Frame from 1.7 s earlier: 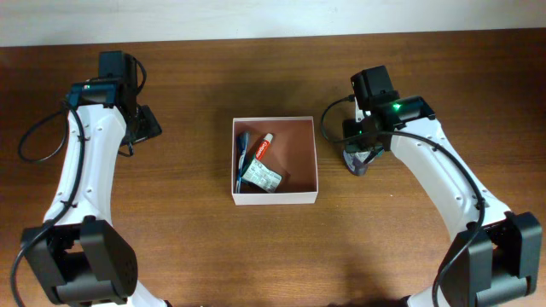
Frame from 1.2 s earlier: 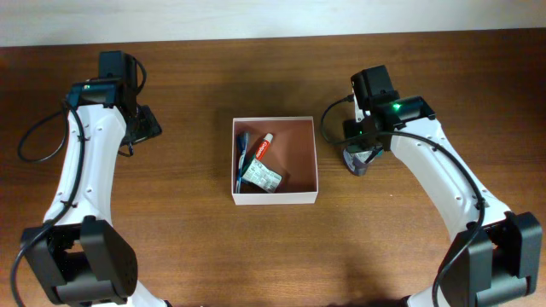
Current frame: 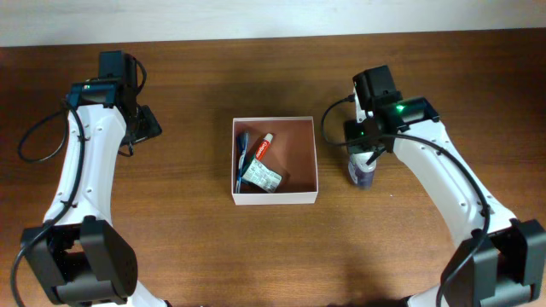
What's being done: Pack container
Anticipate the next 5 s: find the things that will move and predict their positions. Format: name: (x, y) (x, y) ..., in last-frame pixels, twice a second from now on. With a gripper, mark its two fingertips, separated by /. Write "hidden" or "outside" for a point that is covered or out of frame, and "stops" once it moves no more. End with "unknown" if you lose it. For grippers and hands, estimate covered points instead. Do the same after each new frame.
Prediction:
clear soap pump bottle: (363, 165) (359, 164) (356, 164) (356, 164) (361, 165) (362, 165) (364, 165) (364, 164) (356, 158) (341, 156) (311, 153)
robot's right gripper: (357, 139)/(366, 138) (356, 142)/(366, 141) (352, 146)/(364, 145) (355, 146)/(368, 144) (358, 147)/(377, 144) (362, 148)/(378, 145) (365, 148)/(376, 146) (368, 142)/(378, 141) (365, 130)/(375, 129) (334, 120)/(345, 117) (297, 121)/(309, 116)

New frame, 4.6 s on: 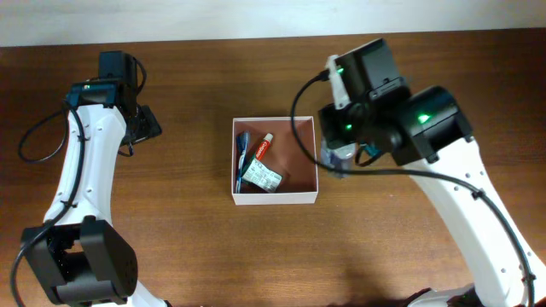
clear soap pump bottle: (339, 155) (303, 147) (266, 123) (261, 123) stops
robot's right gripper: (328, 121)/(338, 117) (294, 122)/(308, 115) (285, 113)/(297, 107) (289, 118)/(300, 112) (288, 119)/(300, 113) (280, 115)/(292, 110) (291, 160)/(300, 157) (283, 186)/(288, 184) (268, 186)/(271, 184) (283, 174)/(283, 174) (285, 173)/(285, 173)

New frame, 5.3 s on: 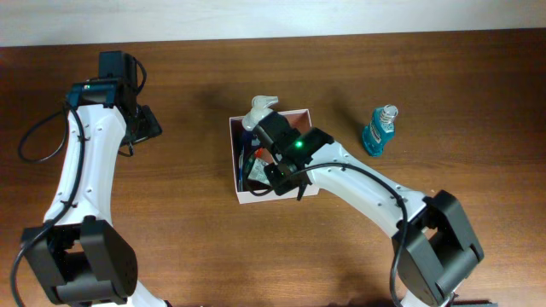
robot's right gripper: (286, 177)/(286, 177) (284, 188)/(284, 188) (284, 179)/(285, 179) (362, 122)/(390, 119) (394, 111)/(424, 113) (384, 109)/(413, 109) (378, 110)/(406, 109) (375, 117)/(401, 115) (374, 117)/(400, 116) (375, 119)/(399, 117) (374, 123)/(398, 122)

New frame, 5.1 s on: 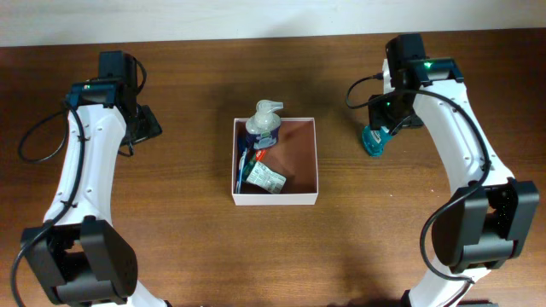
robot's right gripper: (375, 123)/(399, 122) (379, 121)/(398, 120) (382, 121)/(394, 120) (382, 121)/(394, 121) (387, 120)/(399, 119) (382, 114)/(408, 114) (378, 111)/(404, 111) (376, 115)/(400, 115) (378, 117)/(400, 116) (381, 117)/(395, 117) (383, 117)/(392, 117)

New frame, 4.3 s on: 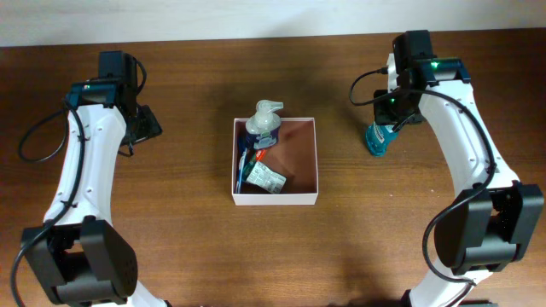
teal mouthwash bottle: (382, 131) (384, 131) (385, 132) (380, 136) (370, 138) (331, 140) (310, 141) (304, 142) (305, 144) stops
robot's right gripper: (380, 117)/(397, 117) (383, 117)/(393, 117) (384, 120)/(393, 120) (380, 132)/(389, 132) (374, 127)/(384, 127) (325, 133)/(334, 132) (309, 133)/(318, 132) (303, 133)/(312, 131) (302, 135)/(311, 133) (301, 137)/(310, 136) (300, 139)/(308, 138)

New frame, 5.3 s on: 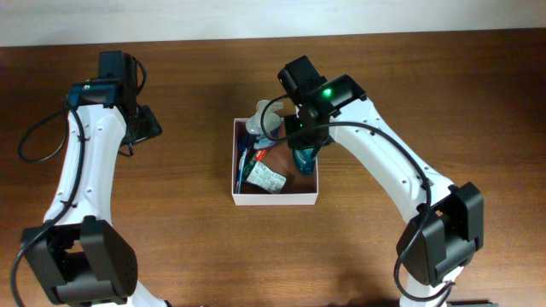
robot's right gripper: (300, 140)/(309, 138) (300, 140)/(309, 138) (299, 138)/(308, 137) (298, 136)/(307, 135) (292, 141)/(315, 137) (292, 135)/(317, 131) (293, 119)/(326, 115) (332, 134)/(371, 129) (381, 186)/(439, 181) (402, 230)/(457, 226) (401, 231)/(456, 227)

